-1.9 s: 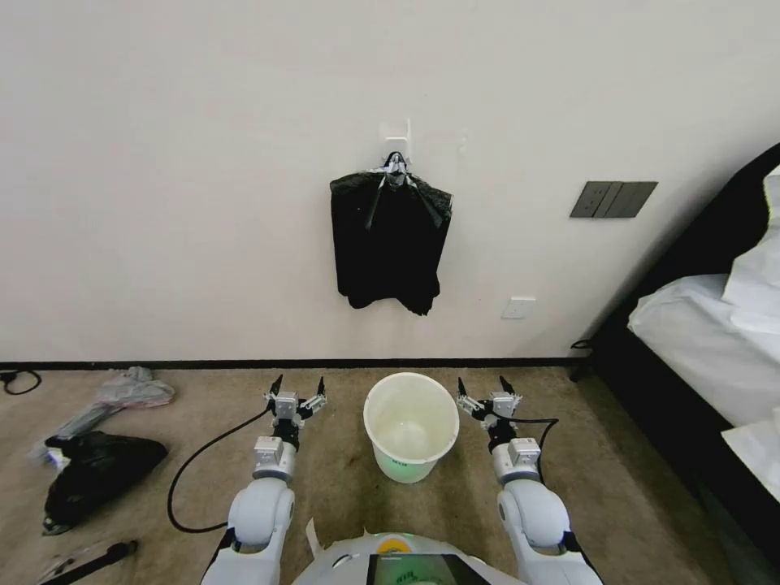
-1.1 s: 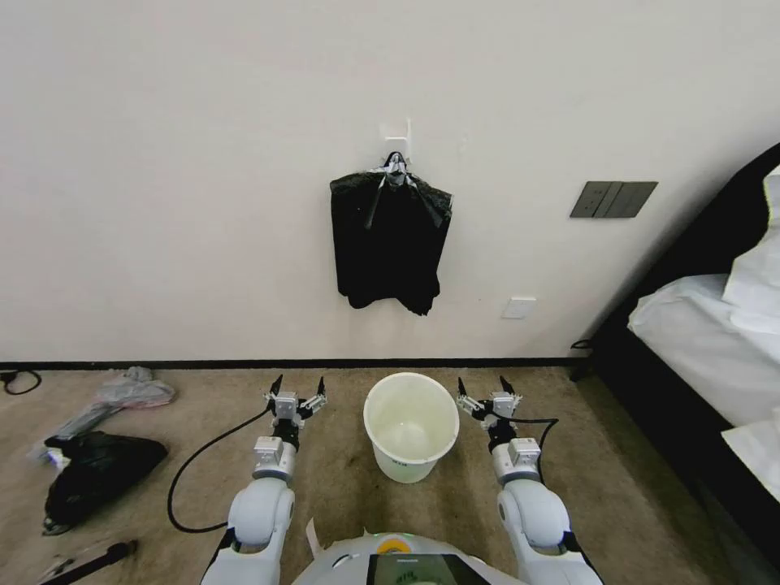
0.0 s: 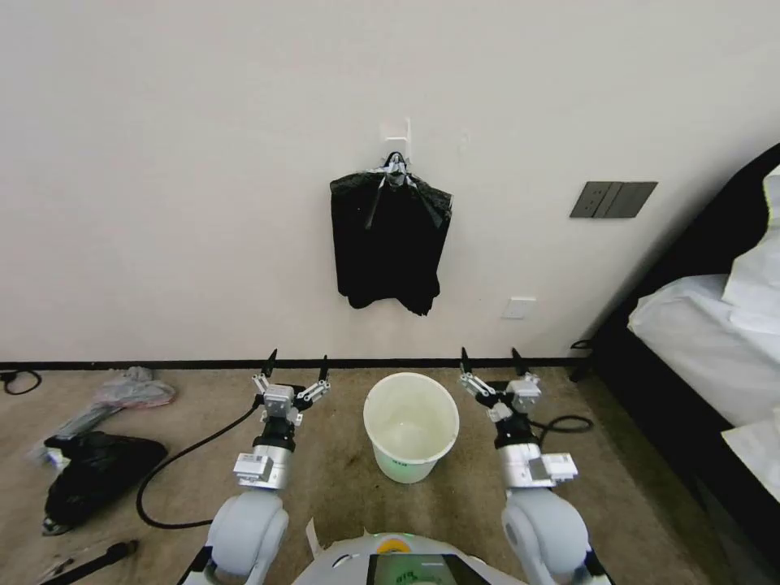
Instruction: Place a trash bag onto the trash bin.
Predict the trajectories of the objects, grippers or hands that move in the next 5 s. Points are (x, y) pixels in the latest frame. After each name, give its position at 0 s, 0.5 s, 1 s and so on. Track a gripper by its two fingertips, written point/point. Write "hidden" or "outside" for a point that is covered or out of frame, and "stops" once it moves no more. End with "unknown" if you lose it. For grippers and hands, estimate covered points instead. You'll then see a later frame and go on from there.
robot's left gripper: (277, 351)/(325, 356) (269, 356)/(319, 361) (260, 358)/(311, 362) stops
robot's right gripper: (514, 350)/(465, 350) (449, 312)/(415, 311) (412, 269)/(388, 254) (402, 229)/(390, 198) (401, 196)/(388, 160) (401, 190)/(389, 154) (399, 177)/(393, 158) (395, 169)/(395, 169) (400, 175)/(400, 174) (390, 225)/(390, 225) (386, 264)/(386, 264)

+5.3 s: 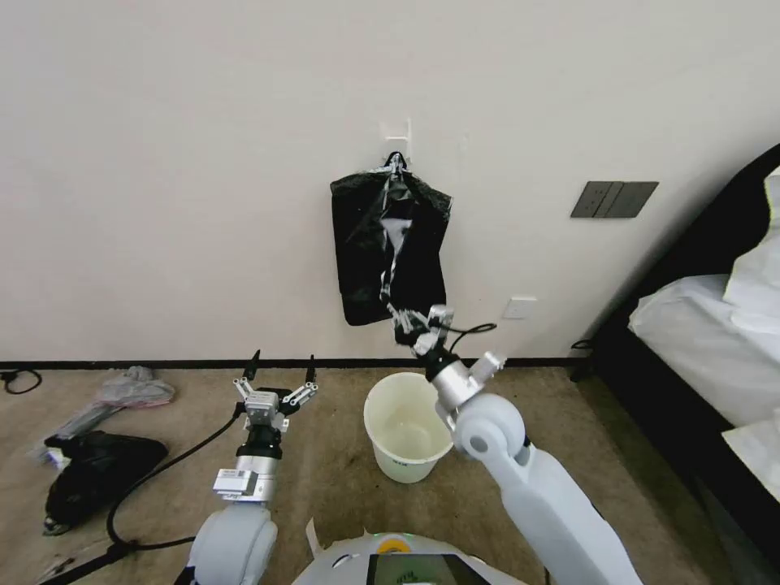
robot's left gripper: (260, 352)/(312, 356) (263, 352)/(315, 357) (265, 352)/(317, 358) (266, 347)/(319, 354) (291, 290)/(343, 313) (343, 247)/(383, 283) (372, 239)/(407, 274) (383, 237)/(414, 272) (392, 242)/(412, 266) (396, 256)/(401, 261) (385, 254)/(385, 254)
robot's right gripper: (385, 289)/(385, 289) (385, 326)/(385, 326) (379, 357)/(379, 357) (381, 350)/(381, 350) (401, 309)/(401, 309) (399, 313)/(399, 313) (404, 313)/(404, 313) (402, 313)/(402, 313) (404, 311)/(404, 311) (406, 308)/(406, 308) (410, 303)/(410, 303)

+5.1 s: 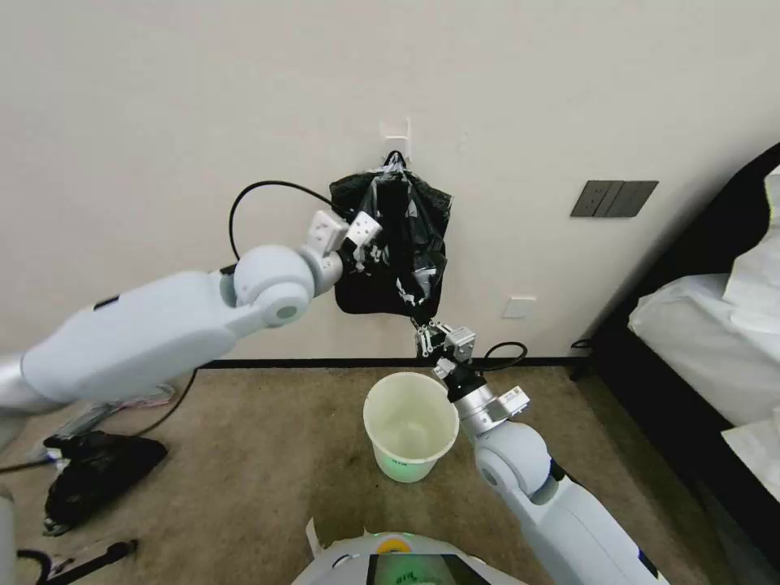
robot's left gripper: (386, 244)/(386, 244) (366, 247)/(366, 247) (376, 245)/(389, 253) (378, 247)/(409, 271) (387, 252)/(417, 277) (392, 264)/(402, 271) (387, 261)/(387, 262) (373, 245)/(373, 245) (349, 236)/(349, 236) (348, 233)/(348, 233) (355, 232)/(355, 232)
robot's right gripper: (410, 303)/(410, 303) (405, 307)/(405, 307) (400, 309)/(399, 309) (405, 307)/(404, 307) (407, 306)/(407, 306) (411, 301)/(410, 301) (414, 301)/(414, 301) (437, 301)/(415, 306) (426, 275)/(387, 289) (416, 260)/(373, 281) (416, 249)/(374, 276)

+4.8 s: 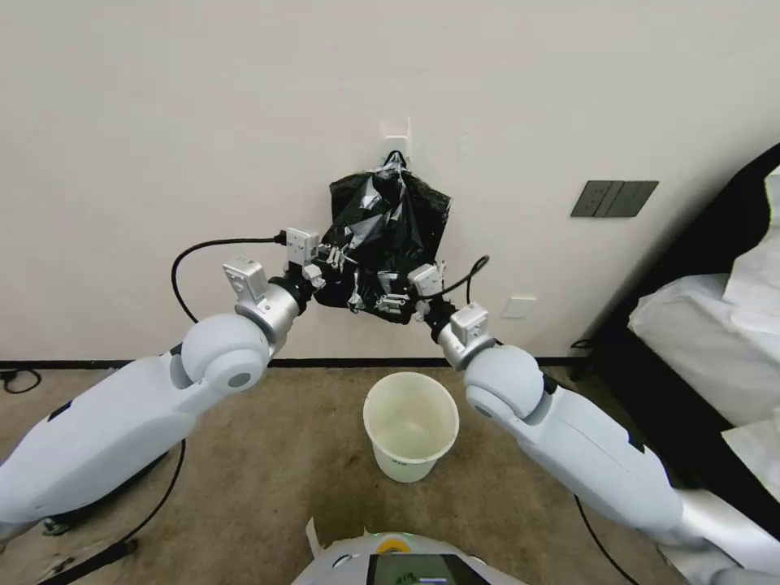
black trash bag: (380, 253) (383, 252) (385, 250) (386, 250) (385, 251) (389, 265) (393, 282) (397, 304) (399, 332) (402, 351) (405, 362)
robot's left gripper: (351, 233)/(352, 233) (358, 230)/(359, 230) (362, 231)/(362, 231) (369, 231)/(370, 231) (364, 230)/(364, 230) (345, 244)/(345, 244) (342, 267)/(342, 267) (346, 260)/(346, 260) (356, 286)/(356, 286) (371, 299)/(372, 299) (385, 308)/(385, 308)
robot's right gripper: (415, 253)/(372, 279) (418, 253)/(378, 282) (452, 238)/(410, 266) (428, 261)/(404, 281) (417, 272)/(412, 275) (423, 266)/(423, 266) (435, 277)/(434, 278) (457, 271)/(456, 271) (450, 316)/(450, 316) (450, 337)/(450, 337) (466, 343)/(466, 343)

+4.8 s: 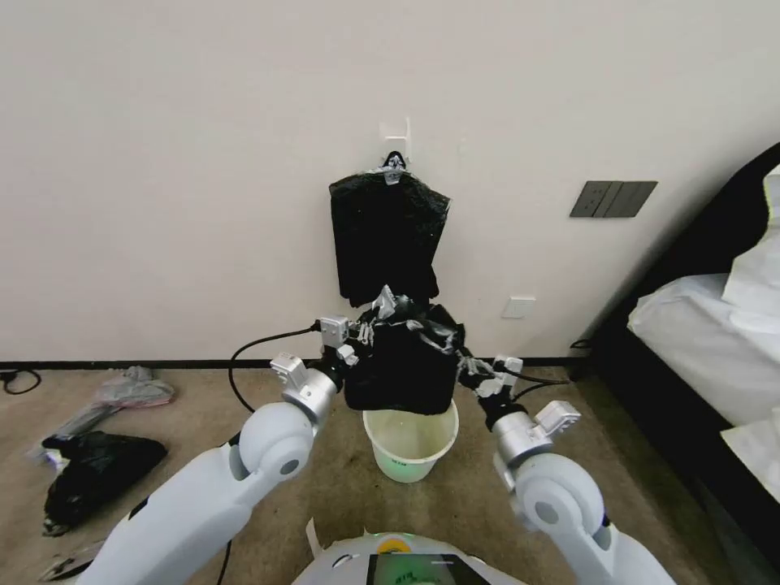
black trash bag: (402, 356) (410, 372) (418, 387) (419, 403) (414, 417) (409, 432) (407, 431) stops
robot's left gripper: (377, 307)/(377, 307) (391, 342)/(391, 342) (398, 381)/(398, 381) (374, 418)/(374, 418) (371, 444)/(372, 444) (365, 451)/(365, 451) (358, 440)/(358, 440) (355, 440)/(363, 440) (336, 438)/(364, 440) (318, 432)/(359, 436) (310, 412)/(352, 421)
robot's right gripper: (453, 342)/(452, 342) (467, 358)/(467, 358) (470, 396)/(470, 396) (465, 429)/(465, 429) (454, 454)/(454, 454) (452, 462)/(451, 462) (444, 456)/(444, 456) (442, 461)/(433, 461) (462, 461)/(432, 460) (476, 465)/(434, 467) (476, 451)/(434, 462)

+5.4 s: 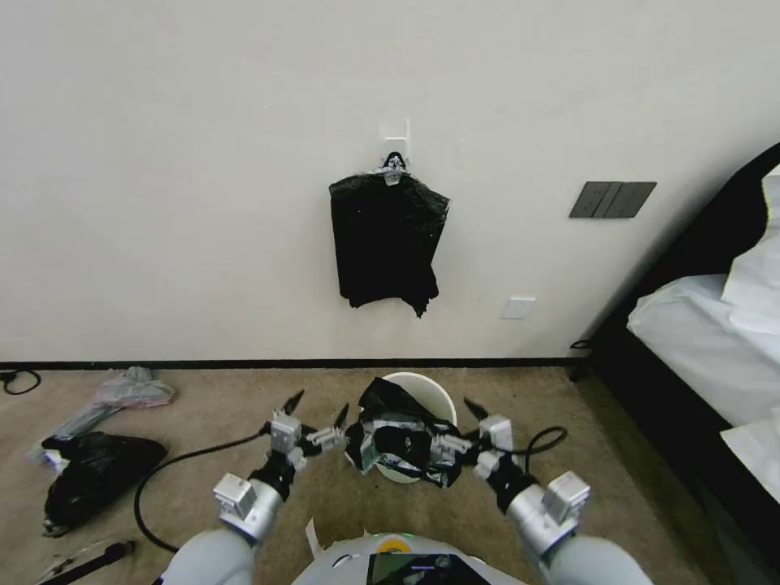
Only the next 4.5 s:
black trash bag: (402, 434) (402, 434) (402, 434) (402, 434) (402, 434) (400, 433) (393, 426) (392, 407) (390, 388) (384, 403)
white plastic trash bin: (408, 427) (408, 427) (408, 427) (408, 427) (408, 427) (408, 426) (405, 420) (409, 412) (412, 405) (404, 415)
robot's left gripper: (306, 395)/(349, 409) (284, 375)/(330, 381) (270, 379)/(316, 385) (276, 392)/(322, 399) (281, 392)/(326, 399) (286, 395)/(331, 402) (284, 394)/(330, 400) (274, 388)/(319, 392) (271, 384)/(316, 387) (269, 384)/(314, 387)
robot's right gripper: (464, 405)/(423, 419) (470, 349)/(434, 355) (448, 350)/(422, 364) (436, 367)/(417, 387) (425, 376)/(413, 391) (418, 384)/(416, 386) (421, 384)/(420, 384) (439, 379)/(438, 379) (449, 386)/(448, 385) (442, 405)/(442, 404)

